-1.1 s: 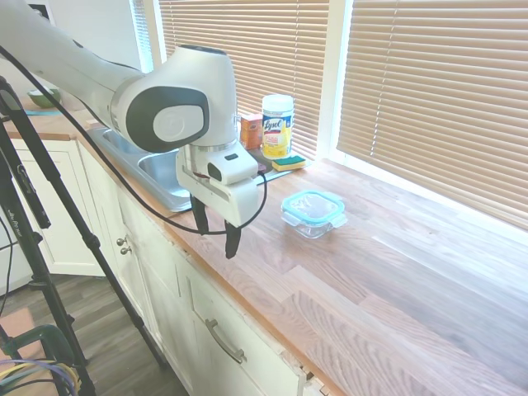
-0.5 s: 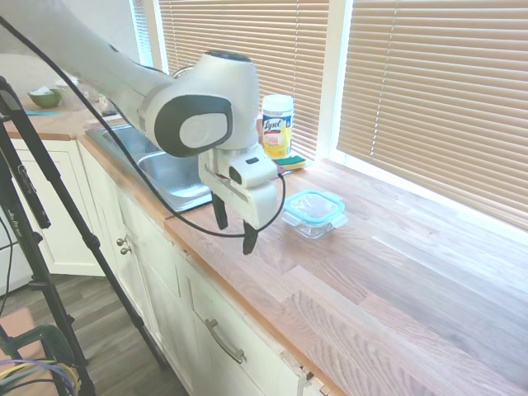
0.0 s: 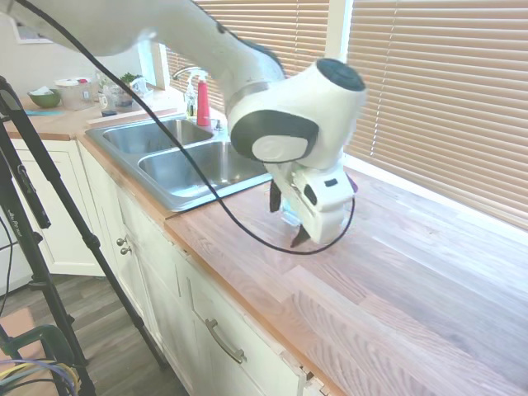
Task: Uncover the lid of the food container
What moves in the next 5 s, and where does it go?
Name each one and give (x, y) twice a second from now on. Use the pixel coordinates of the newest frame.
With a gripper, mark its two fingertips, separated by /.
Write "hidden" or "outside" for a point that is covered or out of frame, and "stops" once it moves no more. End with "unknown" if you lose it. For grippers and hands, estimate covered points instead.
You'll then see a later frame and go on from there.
clear lid with teal rim: (313, 206) (313, 206) (313, 206) (313, 206) (313, 206) (313, 206) (313, 206) (313, 206) (311, 196) (294, 180) (265, 180)
gripper: (295, 243)/(276, 212) (324, 240)/(308, 206) (335, 239)/(322, 206) (347, 236)/(335, 204) (345, 231)/(333, 199) (337, 232)/(326, 200) (334, 228)/(328, 207) (334, 222)/(331, 211) (332, 196)/(332, 196) (303, 164)/(303, 164) (266, 157)/(266, 157)

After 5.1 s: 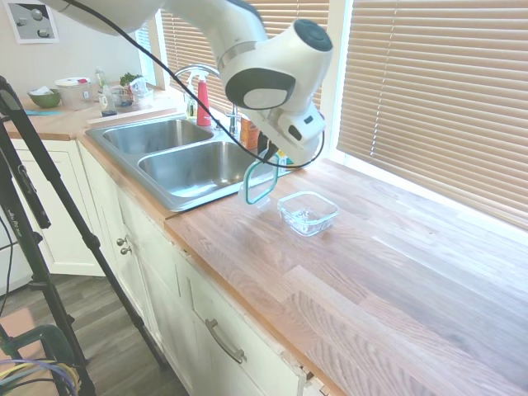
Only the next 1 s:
clear lid with teal rim: (261, 180) (249, 192) (244, 207)
gripper: (262, 159)/(262, 159) (239, 170)/(239, 170) (222, 196)/(222, 196)

